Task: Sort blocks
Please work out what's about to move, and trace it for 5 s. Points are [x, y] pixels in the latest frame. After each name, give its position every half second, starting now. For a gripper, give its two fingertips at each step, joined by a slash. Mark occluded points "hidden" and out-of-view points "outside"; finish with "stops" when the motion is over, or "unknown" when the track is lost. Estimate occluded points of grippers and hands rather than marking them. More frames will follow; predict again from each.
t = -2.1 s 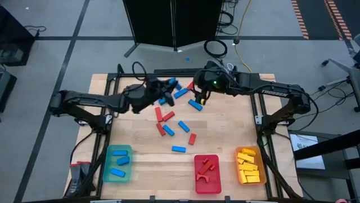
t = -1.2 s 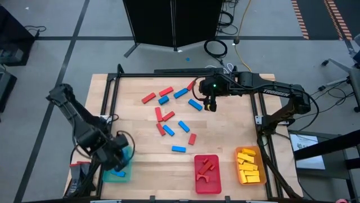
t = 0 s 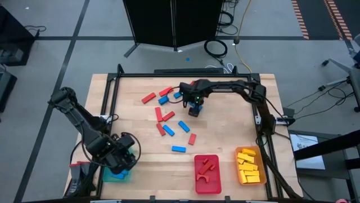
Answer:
blue rectangular block: [195, 105] [195, 106] [185, 93] [182, 85] [181, 83] [181, 83] [180, 85] [179, 86] [179, 86] [178, 85] [155, 114]
robot's left gripper: [129, 148]/[135, 157] [132, 142]/[139, 150] [141, 113]/[151, 118] [164, 93]/[171, 101] [175, 81]/[178, 91] [180, 79]/[183, 89] [182, 77]/[184, 88] [182, 75]/[183, 86] [183, 77]/[183, 86] [182, 78]/[183, 83] [166, 108]/[167, 112]
robot's right gripper: [194, 111]/[197, 101] [194, 108]/[196, 105] [188, 102]/[189, 99] [184, 80]/[185, 76] [179, 87]/[180, 83] [180, 87]/[180, 83] [179, 89]/[180, 84] [179, 89]/[180, 85] [179, 89]/[179, 84] [180, 91]/[180, 84] [201, 110]/[201, 98]

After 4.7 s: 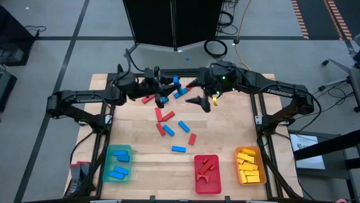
blue rectangular block: [178, 85] [140, 134] [130, 147] [121, 159] [119, 169] stops
robot's left gripper: [180, 79]/[181, 84] [143, 132]/[144, 136] [122, 153]/[124, 158] [119, 160]/[121, 166] [119, 156]/[122, 164] [122, 152]/[127, 160] [127, 147]/[131, 155] [129, 145]/[133, 153] [133, 140]/[138, 147] stops
robot's right gripper: [186, 101]/[186, 87] [203, 111]/[203, 99] [201, 110]/[201, 97] [195, 104]/[196, 90] [179, 95]/[181, 83] [164, 100]/[161, 89] [160, 95]/[161, 85] [157, 122]/[158, 113] [157, 102]/[158, 92] [159, 104]/[158, 95] [163, 108]/[162, 104]

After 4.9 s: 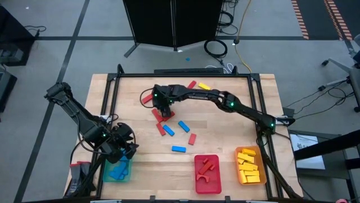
thick blue block: hidden [160, 101] [154, 85] [152, 89] [160, 86] [163, 82] [157, 87] [155, 89] [154, 88] stops
robot's left gripper: [133, 139]/[139, 146] [137, 131]/[143, 137] [132, 101]/[138, 105] [138, 104]/[143, 109] [140, 91]/[141, 104] [147, 82]/[149, 96] [151, 80]/[152, 94] [150, 80]/[151, 95] [151, 80]/[152, 94] [150, 80]/[152, 94] [151, 83]/[152, 90]
robot's right gripper: [162, 108]/[161, 101] [163, 105]/[163, 102] [151, 84]/[152, 80] [150, 94]/[149, 89] [162, 89]/[161, 83] [162, 86]/[161, 80] [156, 90]/[154, 84] [154, 92]/[153, 86] stops

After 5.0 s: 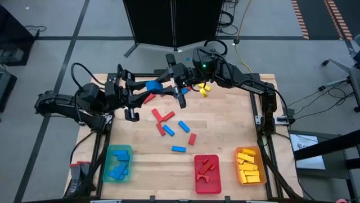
thick blue block: [154, 86] [146, 108] [137, 130] [126, 148] [120, 156] [119, 159] [117, 162] stops
blue rectangular block: [184, 126] [184, 126] [184, 126] [184, 126] [184, 126] [184, 126] [184, 126] [184, 126] [185, 126] [170, 103] [164, 93]
robot's left gripper: [151, 83]/[152, 90] [150, 80]/[152, 87] [150, 115]/[151, 119] [125, 148]/[127, 152] [115, 156]/[118, 164] [116, 156]/[121, 167] [119, 154]/[126, 165] [119, 153]/[126, 164] [120, 151]/[126, 161] [136, 128]/[143, 136] [145, 104]/[149, 113]
robot's right gripper: [153, 91]/[151, 85] [157, 98]/[154, 82] [191, 88]/[190, 75] [194, 84]/[194, 71] [194, 84]/[194, 71] [184, 103]/[186, 92] [187, 125]/[190, 116] [179, 128]/[183, 120] [183, 125]/[184, 123] [168, 107]/[168, 104] [158, 92]/[158, 89]

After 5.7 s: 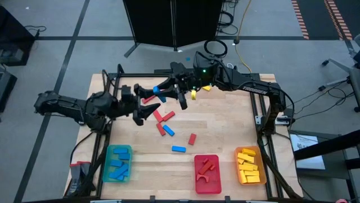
blue rectangular block: [159, 94] [159, 93] [159, 91] [158, 89] [147, 116] [132, 145] [121, 161] [123, 163] stops
blue rectangular block: [179, 149] [179, 149] [179, 149] [179, 149] [179, 149] [179, 149] [179, 149] [179, 149] [179, 149] [178, 147] [171, 138]
robot's left gripper: [159, 91]/[161, 104] [165, 89]/[166, 102] [165, 90]/[166, 98] [165, 91]/[165, 96] [156, 114]/[157, 117] [122, 154]/[123, 158] [112, 159]/[115, 166] [112, 157]/[117, 168] [120, 152]/[124, 164] [125, 149]/[130, 160] [129, 148]/[135, 159]
robot's right gripper: [156, 92]/[156, 89] [155, 90]/[155, 87] [155, 89]/[155, 86] [156, 91]/[155, 84] [189, 86]/[190, 75] [199, 82]/[200, 71] [193, 89]/[193, 78] [183, 132]/[180, 124] [174, 141]/[172, 132] [176, 149]/[175, 140] [179, 147]/[179, 144]

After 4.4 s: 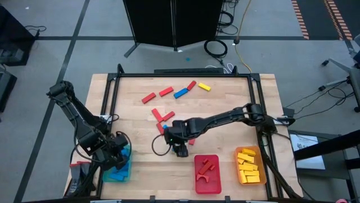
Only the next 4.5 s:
blue rectangular block: [179, 149] [172, 139] [166, 130] [159, 122] [153, 121] stops
robot's left gripper: [123, 149]/[129, 160] [128, 149]/[133, 159] [138, 140]/[144, 149] [147, 128]/[152, 139] [149, 121]/[153, 137] [154, 117]/[155, 134] [157, 116]/[158, 132] [158, 120]/[158, 130] [158, 123]/[158, 128] [158, 122]/[158, 126]
robot's right gripper: [175, 147]/[174, 138] [178, 149]/[179, 142] [172, 142]/[172, 139] [156, 121]/[156, 118] [152, 122]/[152, 118] [152, 123]/[152, 119] [152, 124]/[152, 119] [152, 124]/[152, 120] [152, 124]/[152, 120] [153, 126]/[153, 114]

